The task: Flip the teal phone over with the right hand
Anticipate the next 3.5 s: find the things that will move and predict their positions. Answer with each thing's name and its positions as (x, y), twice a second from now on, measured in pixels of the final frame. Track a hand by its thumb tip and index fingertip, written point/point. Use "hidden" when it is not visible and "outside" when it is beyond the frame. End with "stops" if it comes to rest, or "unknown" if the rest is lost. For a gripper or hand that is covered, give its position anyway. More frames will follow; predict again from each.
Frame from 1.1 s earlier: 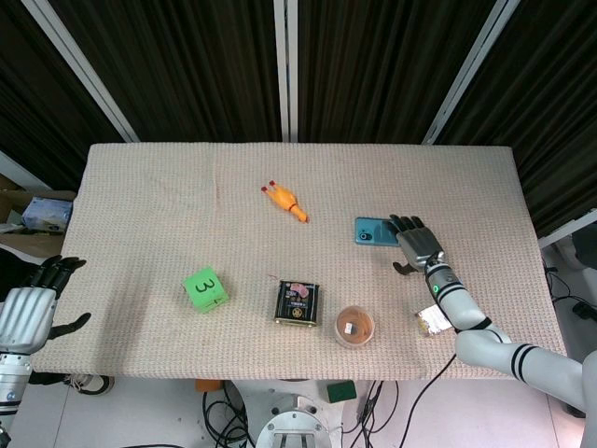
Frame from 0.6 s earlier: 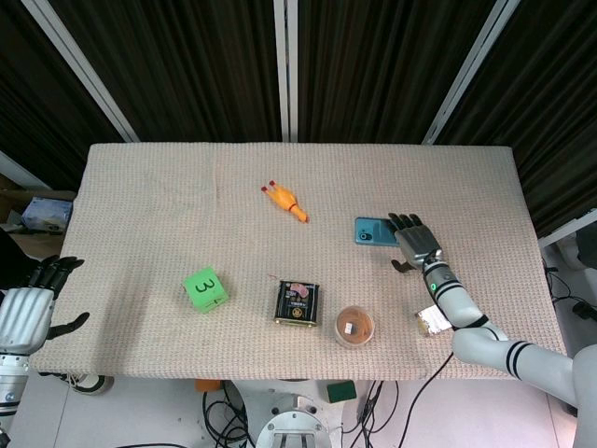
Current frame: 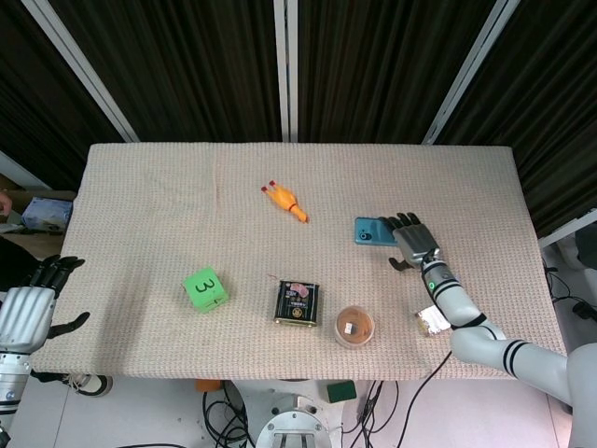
right robot hand: (390, 259)/(379, 218) (387, 253)/(377, 215) (385, 247)/(375, 215) (382, 239)/(373, 213) (385, 232)/(377, 214) (386, 242)/(377, 228) (387, 245)/(373, 219) (403, 245)/(390, 204)

